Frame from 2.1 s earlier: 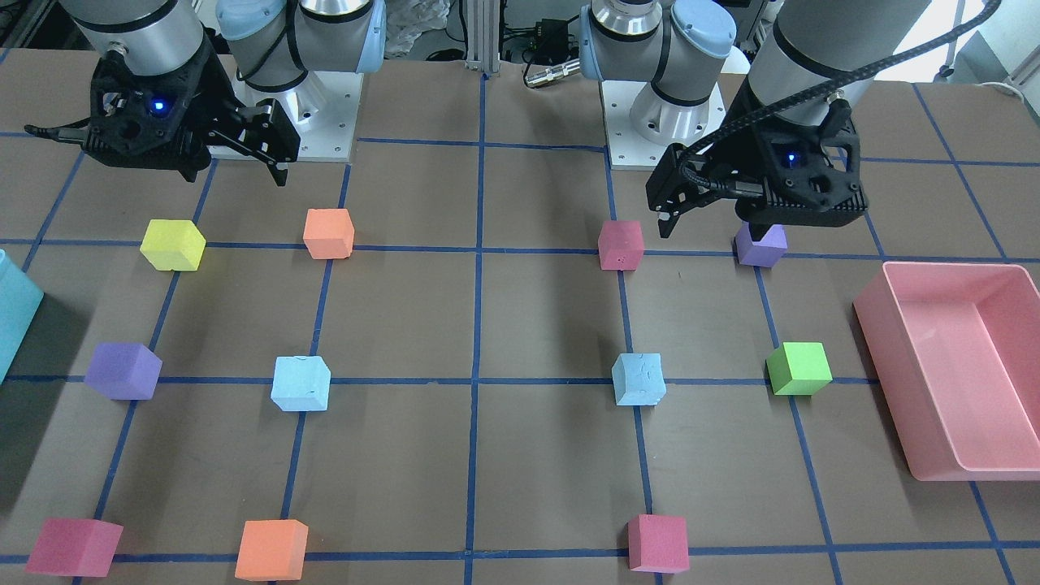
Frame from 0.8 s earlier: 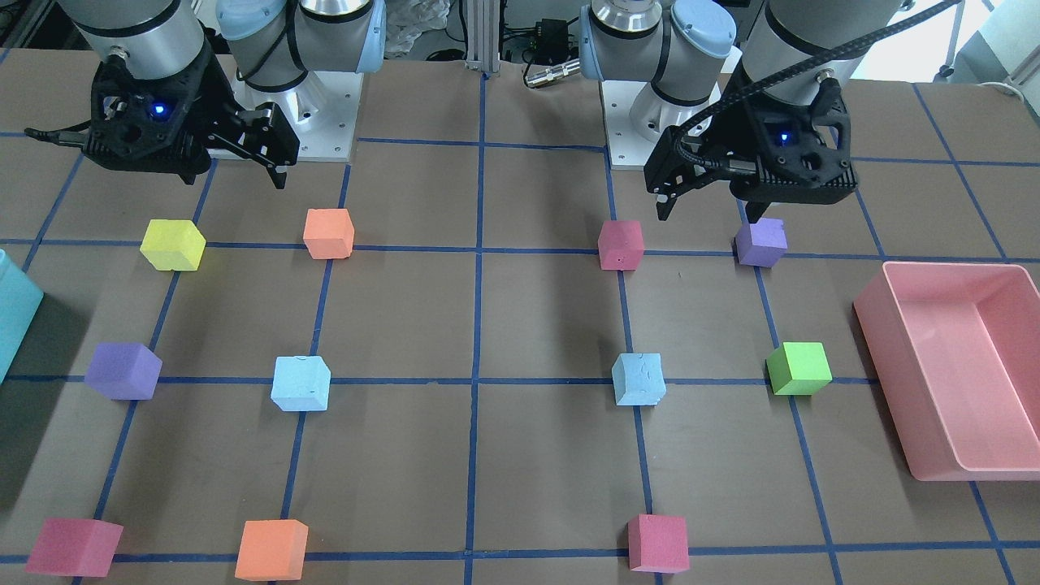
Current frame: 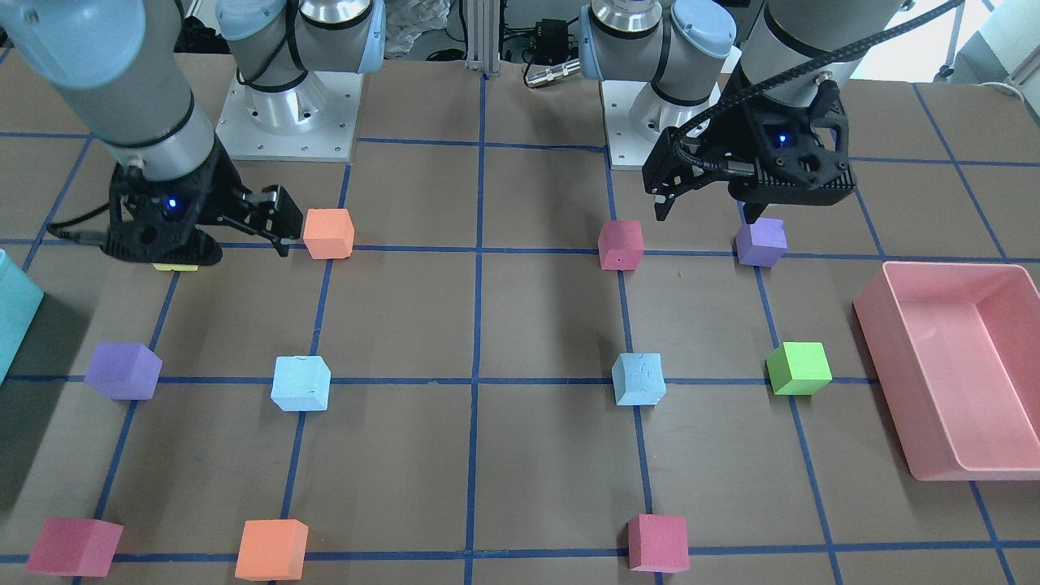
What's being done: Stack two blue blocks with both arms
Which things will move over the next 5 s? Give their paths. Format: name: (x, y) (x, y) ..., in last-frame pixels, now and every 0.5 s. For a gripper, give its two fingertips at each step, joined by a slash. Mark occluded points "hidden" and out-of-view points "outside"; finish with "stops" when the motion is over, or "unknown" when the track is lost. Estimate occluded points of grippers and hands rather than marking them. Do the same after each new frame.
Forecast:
light blue block: (301, 384) (301, 384) (301, 384) (302, 385) (319, 390) (343, 396) (392, 403) (431, 405) (469, 406) stops
robot's right gripper: (283, 252)/(204, 248) (300, 343)/(228, 341) (318, 378)/(253, 379) (327, 375)/(265, 377) (330, 375)/(282, 378) (342, 383)/(304, 381) (422, 391)/(383, 391) (476, 396)/(438, 395) (486, 395)/(449, 395) (496, 393)/(458, 393) (506, 399)/(445, 399)

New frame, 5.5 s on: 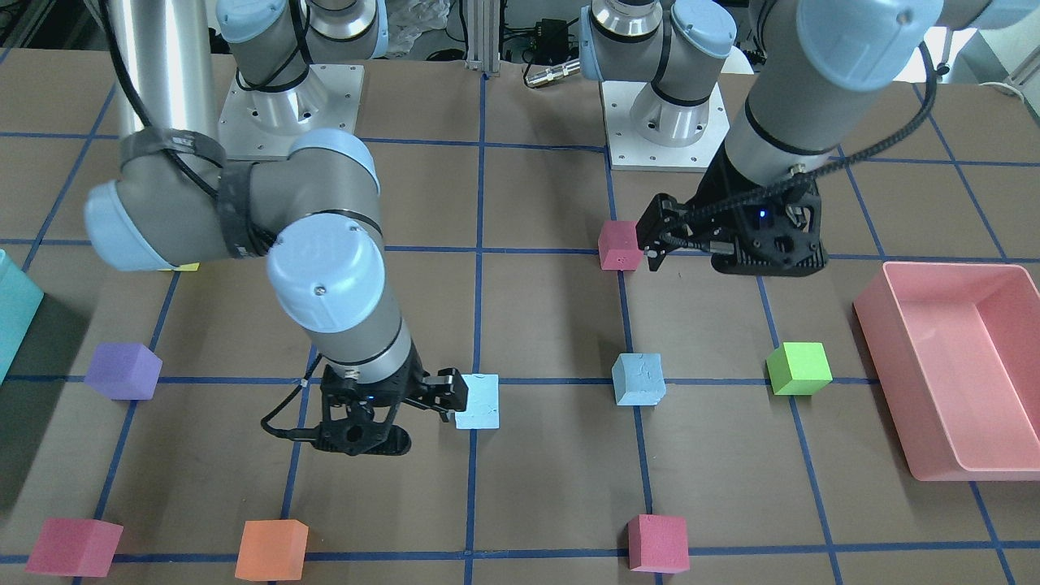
light blue block: (639, 379) (639, 379) (639, 379) (638, 386) (637, 396) (587, 407) (513, 415) (491, 400) (475, 388) stops
robot's left gripper: (734, 264)/(658, 262) (706, 346)/(639, 345) (685, 361)/(626, 359) (675, 359)/(619, 358) (663, 368)/(630, 367) (630, 393)/(597, 392) (531, 393)/(497, 391) (506, 380)/(474, 377) (501, 366)/(468, 362) stops
robot's right gripper: (446, 412)/(376, 409) (353, 353)/(277, 351) (302, 263)/(223, 265) (299, 214)/(218, 216) (298, 212)/(217, 214) (295, 211)/(214, 213) (292, 212)/(211, 214) stops

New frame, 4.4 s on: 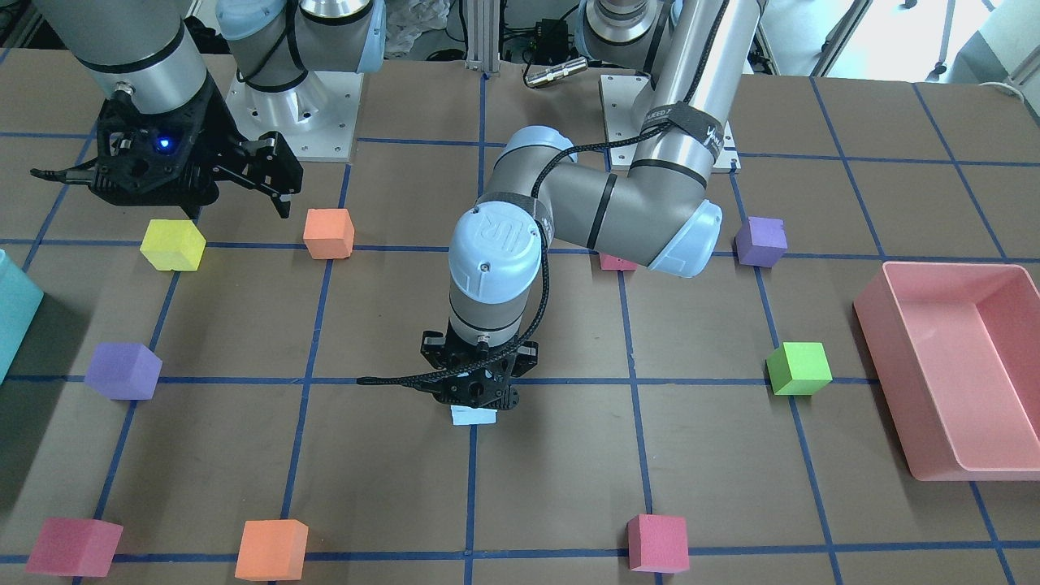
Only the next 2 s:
robot's left gripper: (503, 365)/(470, 361) (505, 365)/(467, 361) (548, 365)/(478, 360) (679, 342)/(599, 332) (757, 259)/(673, 249)

